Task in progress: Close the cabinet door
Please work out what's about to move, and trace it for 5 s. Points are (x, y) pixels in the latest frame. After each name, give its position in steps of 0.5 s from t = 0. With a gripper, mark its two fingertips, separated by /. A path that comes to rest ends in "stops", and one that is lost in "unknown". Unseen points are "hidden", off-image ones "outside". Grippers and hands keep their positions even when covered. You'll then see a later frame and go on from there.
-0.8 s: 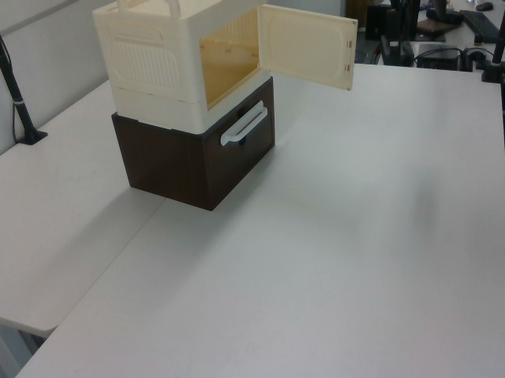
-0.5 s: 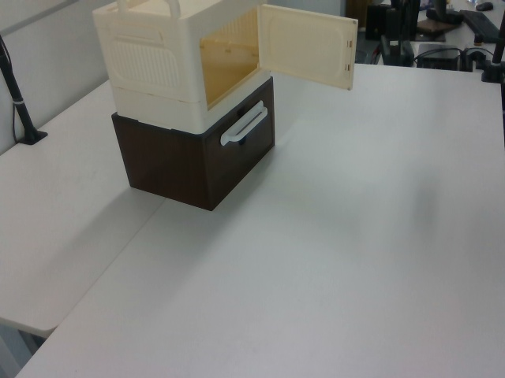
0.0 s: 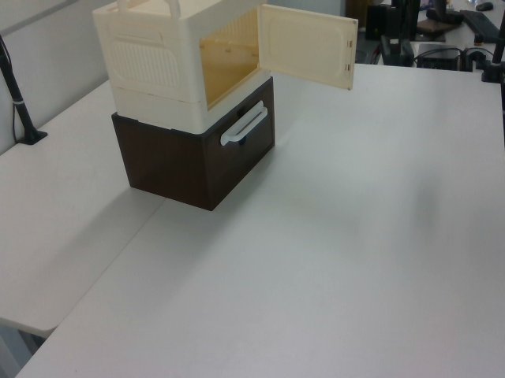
cream cabinet door with orange handle: (307, 46) (307, 46) (307, 46) (307, 46) (302, 50) (289, 54) (267, 59) (247, 59) (231, 57) stops
gripper: (406, 36)/(397, 51) (406, 36)/(397, 51) (401, 46)/(399, 53) (375, 48)/(376, 49) (336, 51)/(337, 53) (308, 64)/(309, 66) (277, 68)/(278, 70) (247, 65)/(246, 67) (226, 60)/(225, 61) (228, 48)/(226, 50) (286, 54)/(283, 56)

